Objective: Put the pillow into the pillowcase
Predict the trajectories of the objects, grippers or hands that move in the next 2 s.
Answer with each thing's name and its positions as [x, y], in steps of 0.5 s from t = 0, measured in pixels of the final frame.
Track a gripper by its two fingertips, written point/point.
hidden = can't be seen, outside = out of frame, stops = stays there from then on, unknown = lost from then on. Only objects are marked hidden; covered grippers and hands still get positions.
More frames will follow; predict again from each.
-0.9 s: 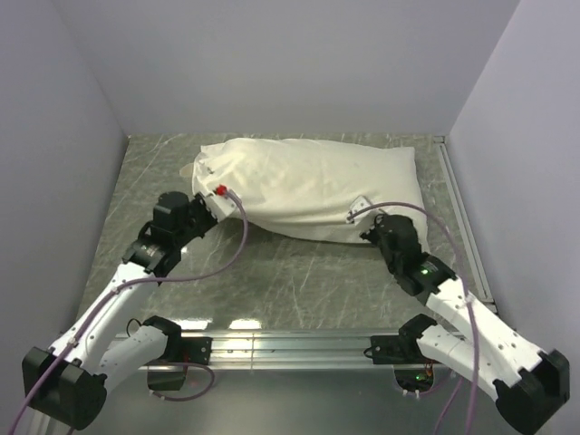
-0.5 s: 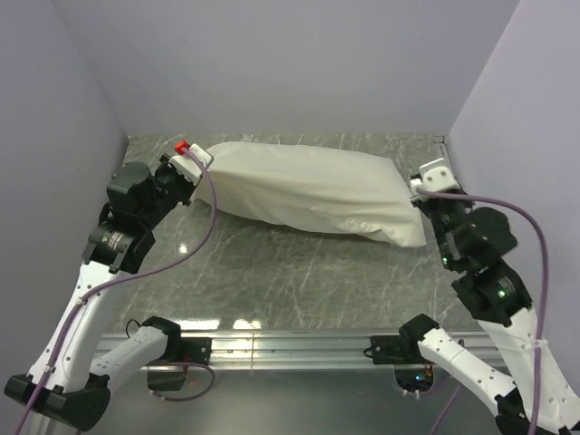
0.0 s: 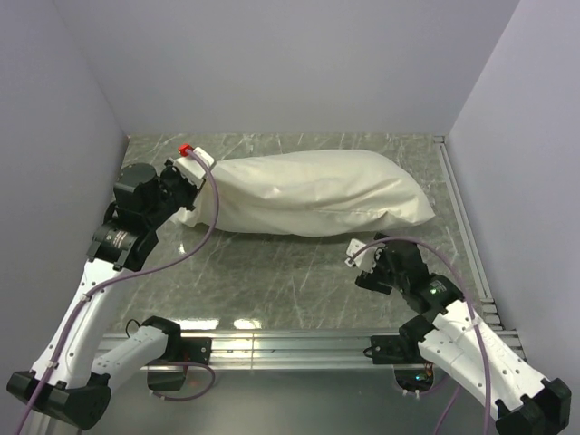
pillow in cream pillowcase: [304, 193] [304, 194] [318, 190] [311, 210] [297, 210]
robot's left gripper: [204, 173]/[204, 173] [205, 172]/[205, 172] [203, 169]/[203, 169] [197, 153]/[197, 153] [174, 120]/[200, 127]
robot's right gripper: [376, 272]/[388, 244] [374, 233]/[389, 209] [391, 191]/[391, 191] [412, 175]/[412, 175] [391, 137]/[418, 118]

